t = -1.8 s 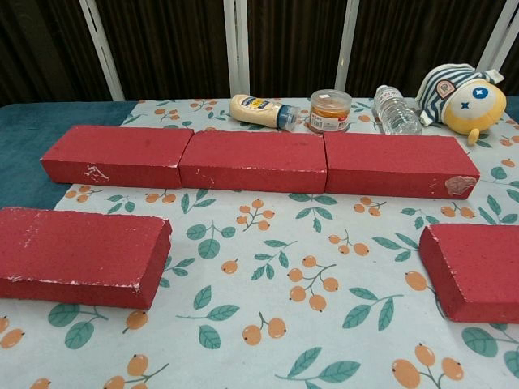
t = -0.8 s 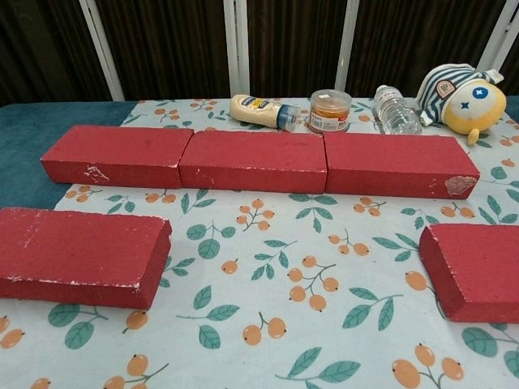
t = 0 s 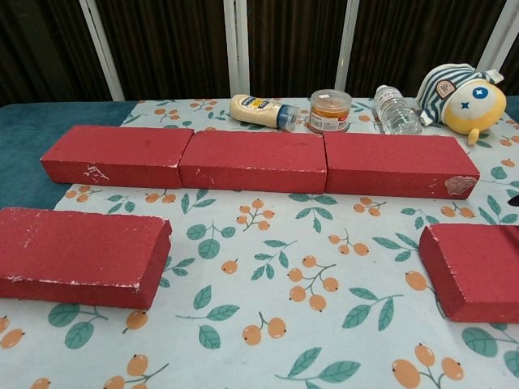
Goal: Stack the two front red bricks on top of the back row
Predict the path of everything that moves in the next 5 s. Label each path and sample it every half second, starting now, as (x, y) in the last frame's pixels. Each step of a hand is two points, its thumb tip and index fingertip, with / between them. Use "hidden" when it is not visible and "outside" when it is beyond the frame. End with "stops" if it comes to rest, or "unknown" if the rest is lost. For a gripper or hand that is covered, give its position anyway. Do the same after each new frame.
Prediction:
red foam brick: (477, 271) (476, 269) (476, 269) (473, 242) (459, 146) (394, 93) (351, 109) (330, 128) (326, 133) (325, 136) (324, 139)
right robot hand: (517, 296)/(508, 203) (517, 301)/(494, 210) (517, 302)/(487, 215) (517, 276)/(481, 199) (494, 175)/(446, 106) (396, 114)/(364, 61) (343, 127)/(326, 82) (323, 145)/(310, 102) (319, 151)/(306, 108) (319, 154)/(305, 111) (318, 156)/(304, 113)

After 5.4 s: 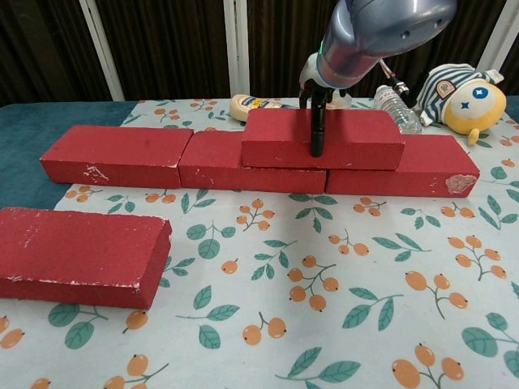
right robot hand: (316, 156)/(302, 111) (315, 154)/(301, 108) (314, 153)/(300, 105) (314, 153)/(301, 105) (314, 152)/(301, 104) (321, 127)/(307, 75) (422, 93)/(444, 53) outside outside outside outside
left robot hand: outside outside outside outside outside outside outside outside outside (0, 271)/(48, 188) (15, 283)/(90, 200)

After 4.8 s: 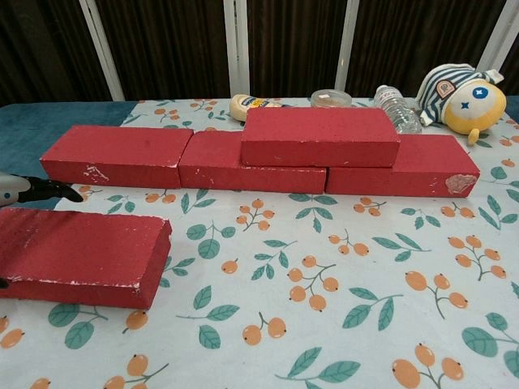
chipped red foam brick: (78, 256) (82, 252) (84, 250) (84, 247) (88, 202) (103, 103) (126, 82) (149, 100) (152, 117) (160, 120) (166, 123)
left robot hand: (6, 284)/(82, 200) (26, 283)/(101, 201) (32, 290)/(109, 205) (37, 284)/(110, 203) (44, 237)/(114, 160) (72, 132)/(134, 63) (102, 105)/(154, 48) (126, 120)/(176, 68) (129, 135)/(179, 85) (137, 138)/(187, 89) (143, 141)/(193, 92)

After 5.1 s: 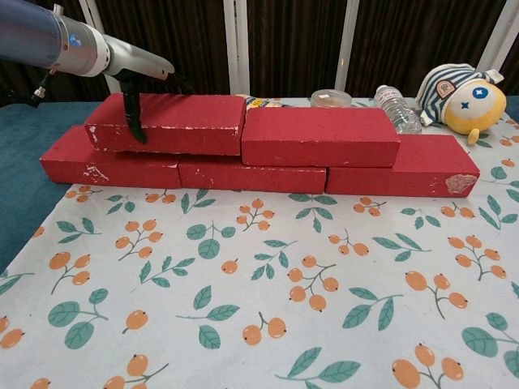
chipped red foam brick: (167, 124) (169, 126) (170, 129) (170, 130) stops
left robot hand: (144, 142)/(194, 93) (148, 144)/(196, 96) (148, 147)/(196, 100) (149, 148)/(198, 101) (150, 149)/(198, 103) stops

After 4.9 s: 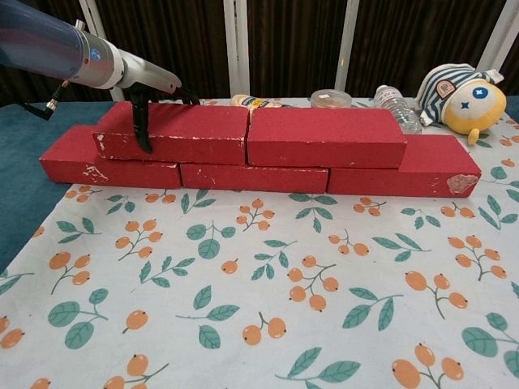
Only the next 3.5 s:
left robot hand: (150, 152)/(199, 105) (153, 151)/(202, 105) (157, 152)/(205, 105) (148, 138)/(196, 93) (113, 123)/(164, 76) (59, 126)/(105, 66) (6, 134)/(49, 49) outside

